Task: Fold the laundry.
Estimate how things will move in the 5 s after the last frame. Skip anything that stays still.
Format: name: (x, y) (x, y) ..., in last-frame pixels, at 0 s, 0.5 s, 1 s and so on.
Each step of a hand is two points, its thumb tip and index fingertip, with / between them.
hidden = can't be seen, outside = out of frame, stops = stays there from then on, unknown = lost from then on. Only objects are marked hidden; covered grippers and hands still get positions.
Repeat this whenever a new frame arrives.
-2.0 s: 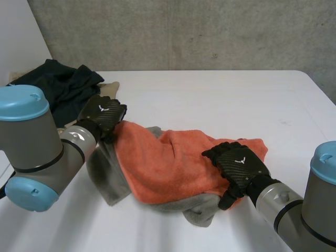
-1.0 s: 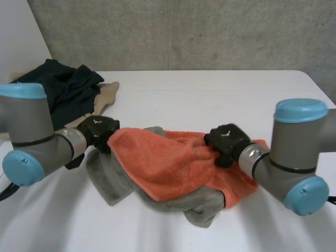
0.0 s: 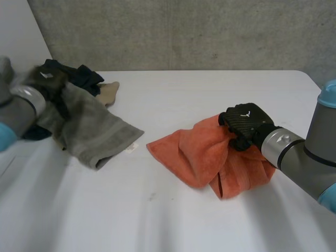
orange towel: (216, 156) (212, 159) (207, 162) (202, 165) (192, 162) (178, 158) (165, 155) (172, 159) (172, 159) (168, 151) (171, 75)
gray towel: (76, 118) (69, 112) (62, 107) (55, 101) (50, 100) stops
left robot hand: (67, 117)/(66, 84) (73, 115)/(77, 82) (79, 113)/(88, 80) (86, 112)/(99, 79) (122, 153)/(138, 115) (124, 171)/(138, 137) (122, 167)/(132, 126) (135, 145)/(154, 112) (147, 149)/(169, 116) (157, 154)/(169, 124) (109, 25)/(114, 15)
right robot hand: (232, 144)/(222, 123) (225, 149)/(207, 119) (217, 153)/(193, 114) (210, 157)/(179, 110) (236, 149)/(217, 111) (238, 155)/(222, 129) (239, 152)/(227, 135) (253, 158)/(226, 122) (253, 175)/(241, 152) (207, 114)/(193, 97) (236, 54)/(229, 38)

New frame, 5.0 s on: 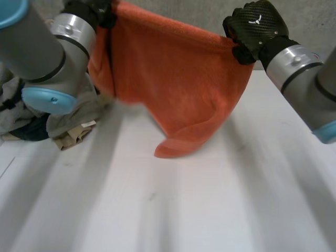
orange towel: (171, 75) (159, 124) (156, 133) (153, 137) (153, 136) (171, 121) (184, 134) (181, 15) (180, 104) (180, 121) (180, 121)
left robot hand: (109, 25)/(114, 15) (116, 145)/(125, 125) (101, 153)/(112, 130) (91, 144)/(98, 131) (86, 137)/(95, 123) (68, 118)/(71, 105) (89, 109)/(99, 96) (74, 33)/(77, 18) (91, 128)/(100, 104) (88, 149)/(96, 128) (83, 155)/(91, 140)
right robot hand: (236, 54)/(229, 38) (224, 140)/(212, 123) (229, 153)/(214, 133) (225, 154)/(204, 127) (213, 142)/(199, 132) (274, 109)/(257, 94) (283, 112)/(269, 100) (291, 36)/(285, 15) (272, 124)/(259, 99) (269, 131)/(252, 108) (267, 130)/(249, 116)

